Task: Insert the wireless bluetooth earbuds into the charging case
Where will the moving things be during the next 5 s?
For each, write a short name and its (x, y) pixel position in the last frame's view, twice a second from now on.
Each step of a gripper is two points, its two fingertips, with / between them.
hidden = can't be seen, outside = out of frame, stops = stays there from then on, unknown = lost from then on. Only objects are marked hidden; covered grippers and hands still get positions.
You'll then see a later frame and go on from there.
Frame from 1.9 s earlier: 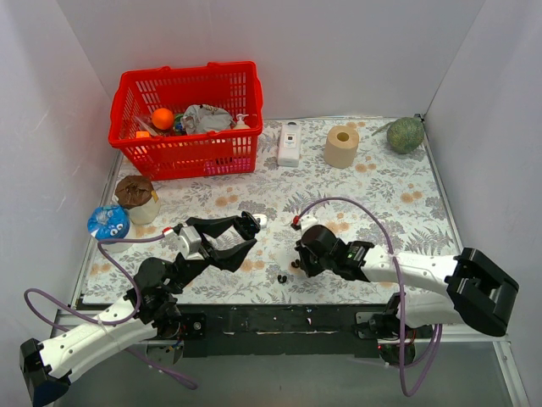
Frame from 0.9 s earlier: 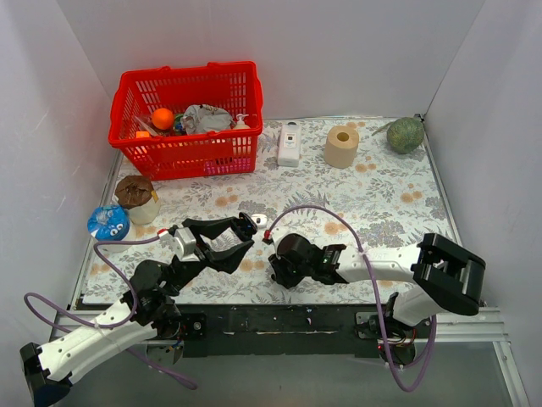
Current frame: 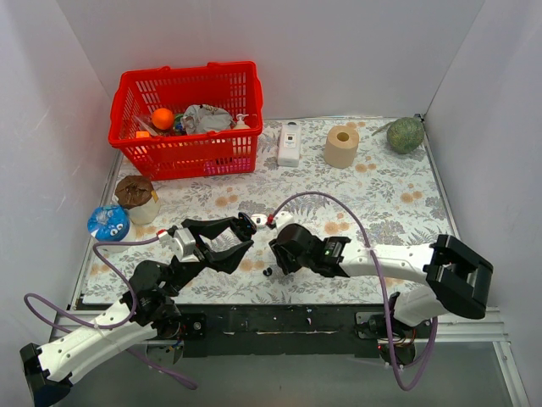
black earbud: hidden (296, 264) (296, 264) (296, 264) hidden hidden hidden (304, 251) stops
robot's right gripper: (279, 262)/(286, 256) (299, 259)/(306, 257) (298, 261)/(307, 258) (296, 262)/(300, 261) (290, 261)/(300, 251) (290, 249)/(303, 239) (302, 257)/(315, 249) (306, 250)/(315, 247) (311, 241)/(312, 241) (310, 241)/(310, 241) (302, 244)/(311, 240)

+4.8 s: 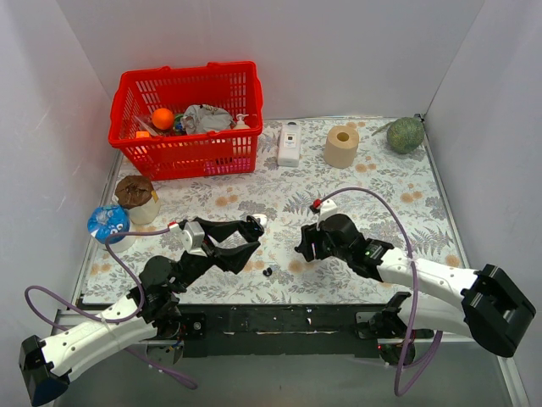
black earbud: (299, 249) hidden hidden hidden (291, 251) hidden hidden hidden hidden (290, 239) hidden
black earbud: (268, 271) (268, 271) (268, 271) hidden (282, 248) (282, 248) (281, 248) (280, 246) (280, 244) stops
robot's right gripper: (299, 247)/(315, 240) (287, 263)/(294, 256) (268, 281)/(278, 268) (266, 265)/(276, 257) (293, 254)/(309, 245) (296, 252)/(297, 251) (287, 256)/(288, 255) (285, 248)/(285, 248) (292, 240)/(293, 240) (289, 237)/(296, 233) (285, 239)/(293, 234)

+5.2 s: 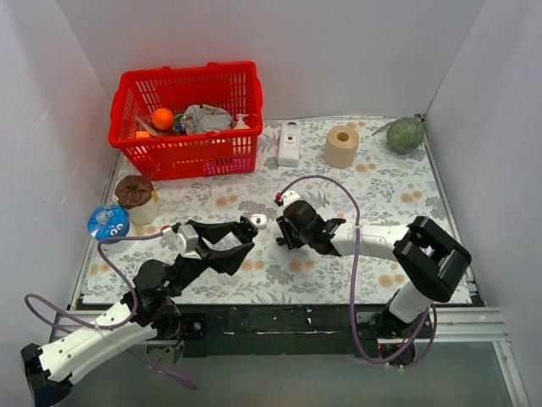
robot's right gripper: (286, 238)/(293, 234) (283, 237)/(291, 233) (279, 240)/(287, 236) (276, 239)/(281, 237) (277, 238)/(279, 237) (289, 228)/(290, 227) (287, 246)/(294, 241) (282, 234)/(289, 231) (280, 238)/(287, 234) (276, 238)/(283, 234) (274, 238)/(279, 235)

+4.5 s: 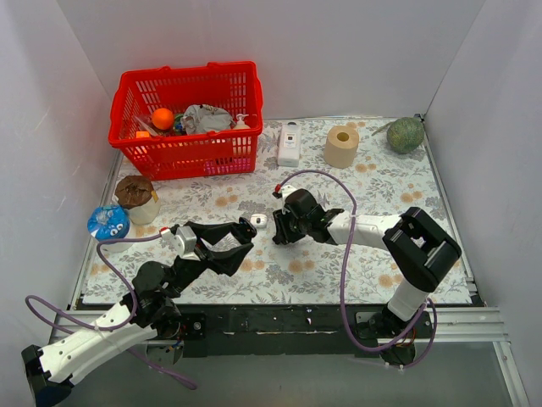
black charging case: (244, 230) (244, 230) (244, 230) (244, 230) (247, 230) (246, 230) (246, 230) (251, 227) (263, 219) (268, 212) (270, 207)
robot's left gripper: (237, 224)/(252, 242) (237, 224)/(252, 242) (237, 224)/(252, 242) (237, 224)/(252, 242) (240, 224)/(255, 242) (239, 223)/(254, 241) (238, 223)/(254, 241) (246, 226)/(261, 239) (255, 219)/(271, 226) (261, 209)/(278, 213) (262, 207)/(281, 209)
robot's right gripper: (276, 238)/(283, 234) (275, 238)/(280, 235) (274, 237)/(276, 236) (275, 236)/(277, 235) (276, 231)/(283, 227) (276, 244)/(287, 238) (275, 240)/(286, 234) (279, 234)/(290, 228) (283, 230)/(294, 225) (282, 230)/(293, 226) (278, 221)/(289, 218)

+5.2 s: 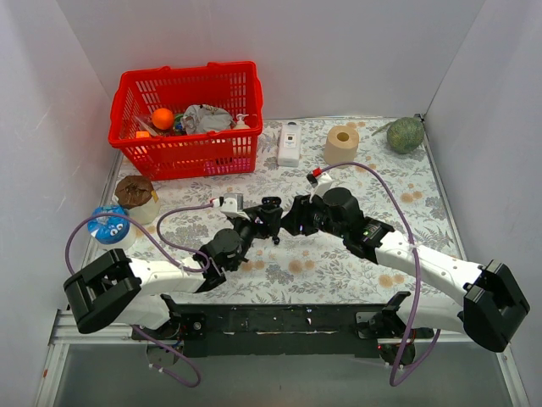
black charging case: (271, 205) (270, 210) (265, 211) (245, 203) (238, 208) (239, 211) (240, 212) (240, 214) (240, 213) (241, 211) (254, 208)
robot's left gripper: (261, 207)/(281, 208) (260, 212)/(281, 212) (254, 214)/(275, 214) (234, 206)/(253, 206) (229, 213)/(247, 216) (229, 214)/(248, 217) (230, 215)/(249, 218) (230, 216)/(249, 220) (230, 216)/(249, 220) (234, 211)/(252, 219) (267, 211)/(279, 235)
robot's right gripper: (279, 221)/(290, 218) (283, 220)/(294, 217) (288, 215)/(300, 211) (300, 228)/(309, 226) (301, 211)/(309, 209) (299, 217)/(308, 215) (297, 217)/(305, 215) (295, 217)/(299, 216) (295, 217)/(297, 216) (287, 200)/(288, 198) (306, 217)/(307, 213)

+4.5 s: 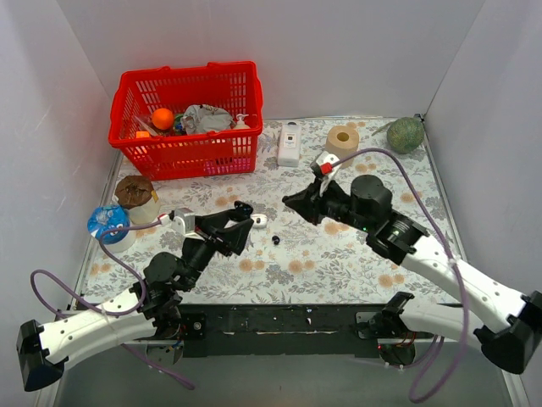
black charging case: (241, 211) (255, 208) (269, 205) (273, 202) (270, 199) (268, 197) (267, 195) (267, 195) (265, 194) (261, 196) (244, 203)
robot's left gripper: (234, 211)/(252, 219) (267, 211)/(279, 235) (269, 201)/(286, 226) (263, 190)/(283, 214) (260, 188)/(280, 211) (259, 187)/(280, 210) (258, 186)/(279, 208) (257, 185)/(278, 208) (256, 186)/(278, 208) (250, 186)/(273, 208) (217, 195)/(241, 215)
robot's right gripper: (287, 200)/(288, 198) (306, 217)/(307, 214) (302, 218)/(302, 215) (279, 208)/(280, 206) (277, 204)/(278, 201) (275, 202)/(277, 200) (273, 200)/(274, 198) (271, 200)/(275, 195) (271, 199)/(279, 190) (282, 192)/(294, 180) (287, 232)/(297, 225)

